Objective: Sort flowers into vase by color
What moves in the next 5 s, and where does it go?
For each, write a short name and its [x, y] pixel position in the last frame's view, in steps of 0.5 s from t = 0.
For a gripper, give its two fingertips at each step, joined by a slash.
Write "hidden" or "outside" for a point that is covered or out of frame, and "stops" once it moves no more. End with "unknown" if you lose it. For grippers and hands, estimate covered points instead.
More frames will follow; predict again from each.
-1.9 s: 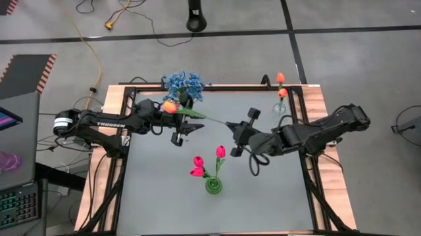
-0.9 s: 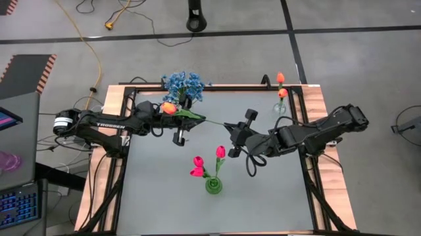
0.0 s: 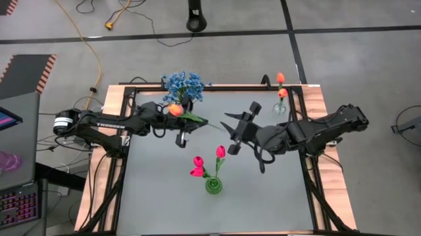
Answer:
orange tulip: [193, 117] [195, 118] [196, 118] [197, 119] [196, 119] [207, 110] [246, 103] [268, 110] [277, 104] [292, 105] [298, 105]
robot's right gripper: [221, 121]/[226, 113] [212, 117]/[215, 109] [203, 122]/[206, 114] [195, 125]/[197, 117] [196, 119]/[196, 117] [202, 113]/[203, 112] [244, 101]/[245, 100] [264, 109]/[265, 108] [273, 105]/[273, 104] [288, 103]/[289, 102] [296, 102]/[296, 101]

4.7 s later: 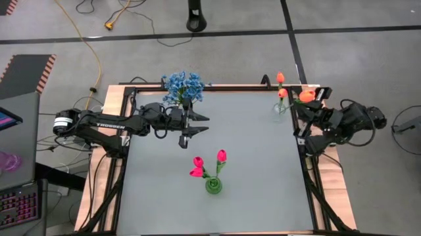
orange tulip: [298, 105] [299, 105] [299, 105] [299, 103] [298, 101] [295, 99] [294, 99] [292, 98] [290, 95] [290, 96] [291, 99]
robot's right gripper: [293, 102]/[294, 101] [294, 103]/[295, 102] [299, 101]/[299, 100] [299, 97]/[299, 96] [298, 94]/[299, 93] [294, 93]/[295, 92] [294, 92]/[295, 92] [288, 92]/[289, 91] [288, 89]/[289, 88] [292, 86]/[293, 85] [288, 87]/[295, 84]

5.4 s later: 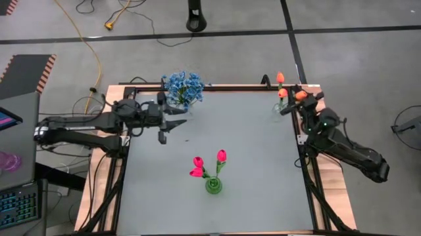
robot's left gripper: [187, 113]/[187, 120] [172, 109]/[172, 117] [162, 108]/[163, 115] [153, 110]/[154, 117] [157, 118]/[158, 122] [167, 124]/[167, 125] [170, 129]/[170, 129] [164, 129]/[164, 129] stops
robot's right gripper: [287, 88]/[295, 85] [290, 93]/[297, 90] [293, 101]/[298, 97] [294, 108]/[299, 103] [290, 116]/[292, 112] [273, 118]/[273, 117] [262, 127]/[262, 127] [261, 133]/[261, 133] [260, 132]/[260, 132] [264, 130]/[264, 129] [263, 130]/[263, 129]

